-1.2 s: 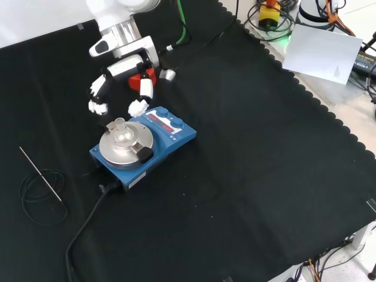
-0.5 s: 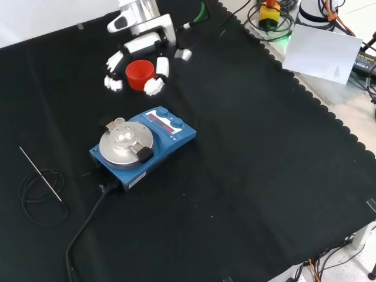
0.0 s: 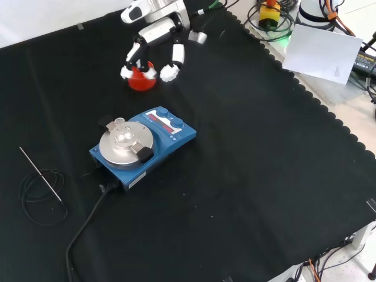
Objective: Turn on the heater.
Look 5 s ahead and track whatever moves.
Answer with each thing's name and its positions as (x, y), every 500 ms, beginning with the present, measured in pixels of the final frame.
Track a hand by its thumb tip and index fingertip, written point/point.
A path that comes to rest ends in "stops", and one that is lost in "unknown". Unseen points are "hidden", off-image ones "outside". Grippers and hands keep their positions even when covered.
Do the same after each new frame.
white five-fingered robot hand: (166, 77)/(126, 75) (179, 73)/(143, 79) (187, 73)/(153, 84) (194, 78)/(163, 95) (198, 84)/(170, 104) (202, 88)/(175, 110) (206, 93)/(180, 117) (205, 95)/(179, 119) (205, 97)/(179, 120) (203, 97)/(178, 120) (201, 96)/(175, 119)

